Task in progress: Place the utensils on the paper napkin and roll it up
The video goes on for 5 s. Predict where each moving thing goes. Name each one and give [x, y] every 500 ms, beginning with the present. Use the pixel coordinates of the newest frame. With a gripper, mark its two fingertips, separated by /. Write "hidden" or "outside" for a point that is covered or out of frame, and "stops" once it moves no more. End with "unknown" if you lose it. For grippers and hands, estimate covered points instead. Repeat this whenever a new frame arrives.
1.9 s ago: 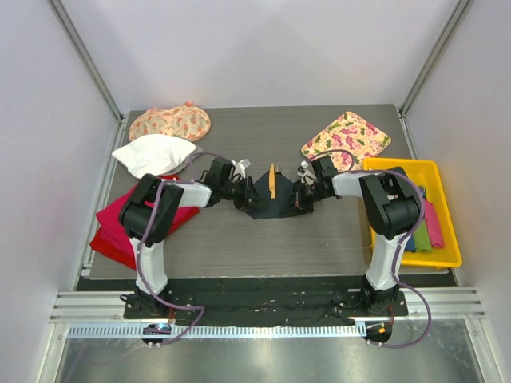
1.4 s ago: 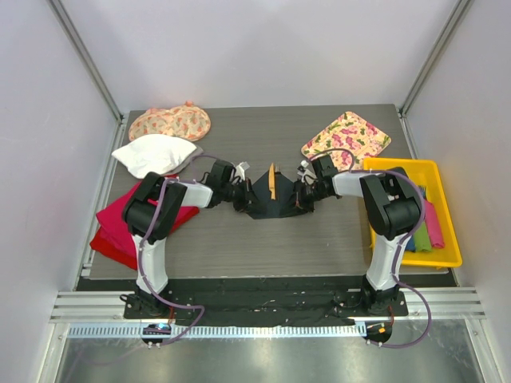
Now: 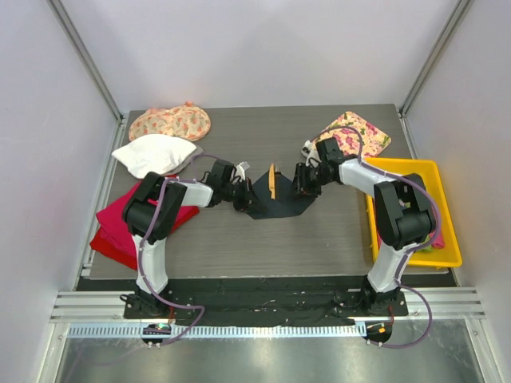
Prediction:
dark paper napkin: [275, 198] [275, 198] [274, 198] [273, 198] [272, 197] [268, 197] [265, 198] stops
robot's left gripper: [264, 210]/[265, 210] [264, 210]/[265, 209] [264, 210]/[265, 209] [264, 210]/[265, 209] [264, 210]/[265, 209] [264, 210]/[265, 209] [264, 210]/[265, 209] [262, 210]/[263, 209] [241, 193]/[246, 189] [254, 178]/[258, 175] [261, 194]/[263, 193]
robot's right gripper: [288, 197]/[295, 199] [302, 196]/[320, 200] [291, 194]/[306, 199] [285, 199]/[295, 205] [292, 197]/[295, 198] [282, 196]/[282, 197] [269, 200]/[270, 200] [263, 198]/[269, 203] [259, 194]/[269, 202] stops

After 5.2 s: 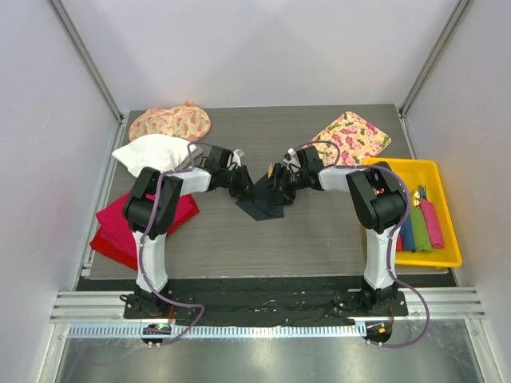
robot's left gripper: [259, 197]/[261, 196] [257, 200]/[258, 199] [255, 198]/[257, 197] [259, 190]/[261, 189] [258, 204]/[258, 204] [259, 202]/[259, 202] [253, 211]/[254, 211] [259, 201]/[260, 200] stops
robot's right gripper: [259, 195]/[268, 203] [264, 199]/[267, 202] [266, 210]/[266, 210] [265, 210]/[266, 211] [266, 209]/[267, 210] [267, 211]/[269, 211] [266, 219]/[267, 220] [263, 222]/[264, 222] [262, 217]/[264, 218] [264, 208]/[265, 208] [264, 210]/[264, 210]

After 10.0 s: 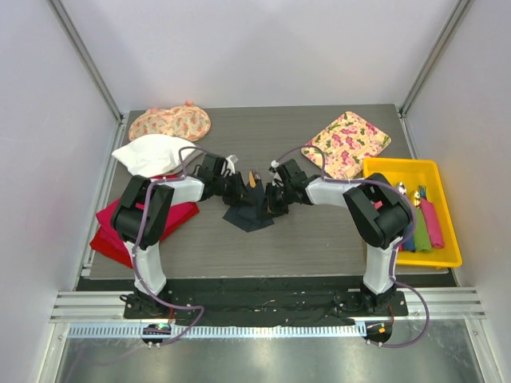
robot's left gripper: [252, 203]/[254, 202] [253, 203]/[254, 202] [253, 202]/[254, 202] [253, 202]/[254, 202] [251, 202]/[256, 200] [221, 203]/[233, 198] [233, 203]/[243, 199] [244, 198]/[254, 192] [243, 198]/[251, 193] [235, 207]/[239, 204] [243, 203]/[244, 203]
robot's right gripper: [259, 218]/[260, 218] [257, 215]/[259, 216] [259, 195]/[260, 196] [259, 205]/[259, 206] stops

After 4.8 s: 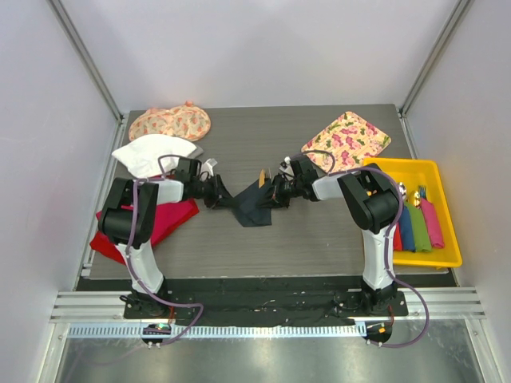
robot's left gripper: [237, 206]/[238, 204] [252, 204]/[252, 204] [252, 207]/[253, 207] [251, 206]/[251, 206] [251, 206]/[251, 205] [253, 206]/[253, 206] [259, 201]/[259, 201] [268, 201]/[268, 200] [269, 201]/[269, 201] [265, 203]/[265, 203] [256, 206]/[257, 206]

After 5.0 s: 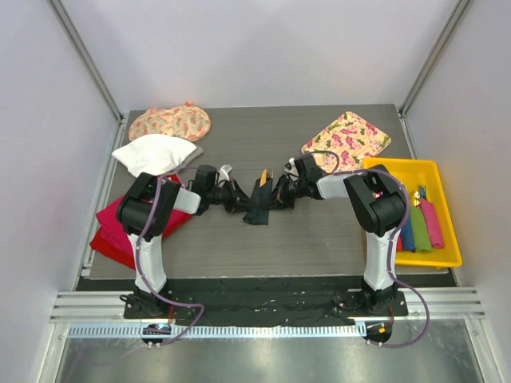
robot's left gripper: [257, 206]/[257, 206] [254, 207]/[254, 207] [253, 207]/[253, 207] [253, 207]/[253, 206] [263, 205]/[263, 205] [270, 200]/[270, 200] [273, 203]/[273, 203] [272, 206]/[272, 206] [272, 206]/[272, 206] [273, 207]/[273, 207] [274, 209]/[275, 209]
robot's right gripper: [262, 208]/[263, 208] [260, 203]/[261, 203] [262, 188]/[262, 188] [263, 194]/[263, 195] [263, 195]/[263, 195] [263, 195]/[263, 195] [263, 195]/[263, 195] [265, 195]/[265, 195] [273, 189]/[275, 191] [269, 190]/[277, 196] [268, 194]/[274, 198]

